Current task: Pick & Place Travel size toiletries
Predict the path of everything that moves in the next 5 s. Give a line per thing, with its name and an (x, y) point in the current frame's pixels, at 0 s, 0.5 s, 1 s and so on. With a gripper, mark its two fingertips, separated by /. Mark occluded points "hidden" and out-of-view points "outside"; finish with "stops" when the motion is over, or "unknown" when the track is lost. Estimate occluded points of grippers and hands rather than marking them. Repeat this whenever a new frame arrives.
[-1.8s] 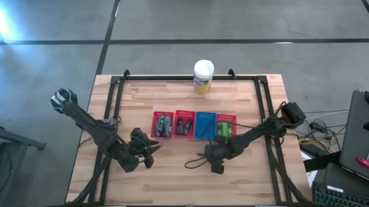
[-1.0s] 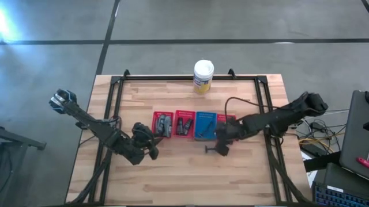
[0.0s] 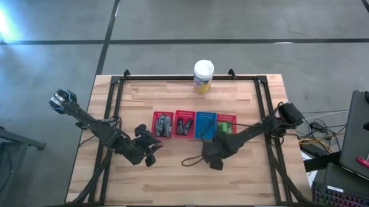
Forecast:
robot's left gripper: (161, 142)/(162, 146) (161, 143)/(162, 147) (161, 142)/(162, 147) (161, 142)/(162, 147) (162, 143)/(163, 147) (170, 144)/(171, 148) (176, 106)/(177, 109) (141, 54)/(142, 55) (119, 46)/(121, 46) (128, 64)/(129, 65) (120, 77)/(121, 79)
robot's right gripper: (212, 156)/(213, 147) (212, 154)/(212, 148) (211, 152)/(211, 152) (205, 134)/(205, 134) (204, 126)/(206, 125) (207, 135)/(211, 131) (218, 116)/(220, 113) (226, 106)/(227, 104) (225, 98)/(227, 97) stops

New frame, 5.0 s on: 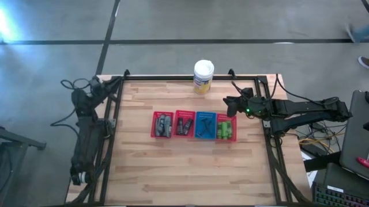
robot's left gripper: (120, 77)/(121, 79) (126, 87)/(127, 88) stops
robot's right gripper: (223, 99)/(226, 97) (226, 99)/(229, 95) (237, 97)/(241, 92) (240, 101)/(245, 96) (238, 102)/(241, 100) (246, 93)/(247, 91) (232, 139)/(232, 139) (219, 157)/(219, 154) (198, 152)/(197, 145) (200, 151)/(199, 145) (202, 149)/(201, 142)

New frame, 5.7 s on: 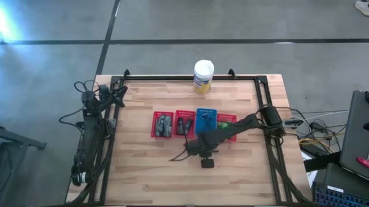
dark disposable razor: (209, 151) (205, 139) (203, 131) (202, 125) stops
robot's right gripper: (203, 153)/(203, 152) (200, 145)/(201, 145) (202, 120)/(202, 120) (206, 118)/(207, 118) (199, 118)/(206, 117) (207, 104)/(210, 102) (227, 95)/(228, 92) (251, 81)/(252, 79) (274, 71)/(276, 71) (272, 77)/(276, 78) (271, 77)/(276, 78)

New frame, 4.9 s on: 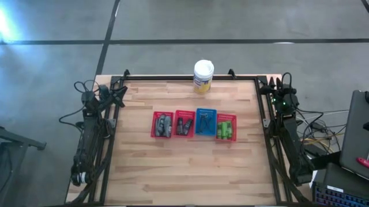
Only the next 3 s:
robot's left gripper: (127, 88)/(128, 88) (118, 82)/(120, 82) (94, 82)/(96, 81) (97, 86)/(99, 85) (99, 88)/(101, 88) stops

